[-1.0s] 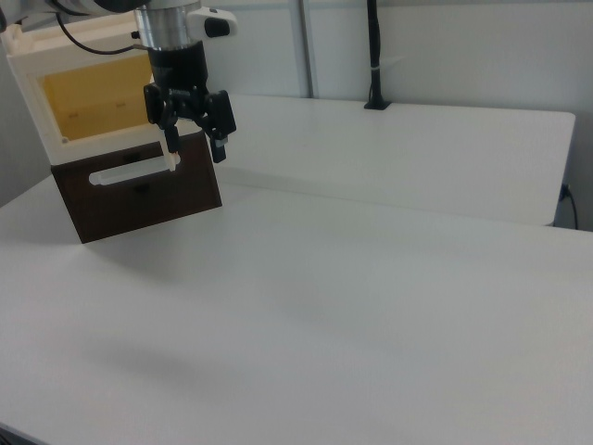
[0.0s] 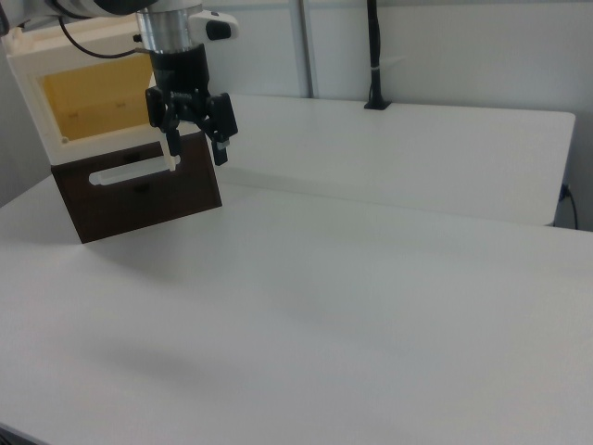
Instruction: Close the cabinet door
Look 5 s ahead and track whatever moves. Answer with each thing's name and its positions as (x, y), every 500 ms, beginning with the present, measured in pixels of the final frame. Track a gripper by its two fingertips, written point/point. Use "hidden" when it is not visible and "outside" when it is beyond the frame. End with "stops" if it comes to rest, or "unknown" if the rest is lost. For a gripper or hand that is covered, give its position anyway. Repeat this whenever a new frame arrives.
cream cabinet door with brown handle: (167, 108) (167, 108) (167, 108) (167, 108) (167, 108) (167, 108) (167, 108) (167, 108) (166, 108) (161, 108) (147, 109)
gripper: (221, 164)/(180, 156) (222, 164)/(179, 157) (222, 165)/(179, 158) (222, 166)/(179, 158) (222, 166)/(179, 159) (223, 168)/(180, 162) (232, 166)/(207, 163) (219, 150)/(219, 150) (218, 140)/(218, 140) (207, 123)/(206, 123) (182, 132)/(181, 132)

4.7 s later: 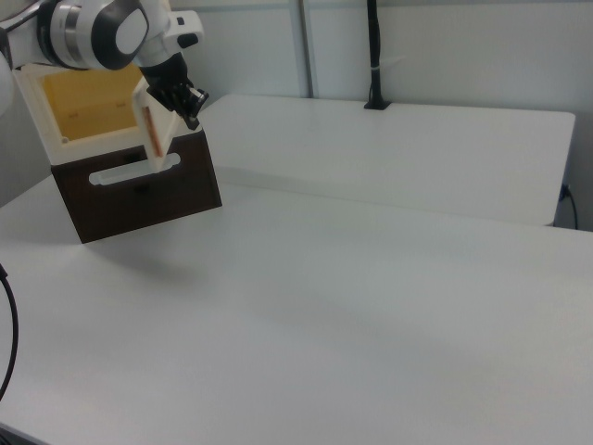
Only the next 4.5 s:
cream cabinet door with brown handle: (159, 108) (136, 109) (120, 105) (113, 101) stops
gripper: (196, 127)/(195, 127) (163, 132)/(163, 132) (115, 135)/(113, 135) (105, 131)/(102, 131) (103, 113)/(100, 112) (104, 109)/(100, 108) (117, 122)/(113, 122) (143, 142)/(137, 140) (180, 166)/(146, 154) (201, 175)/(159, 164)

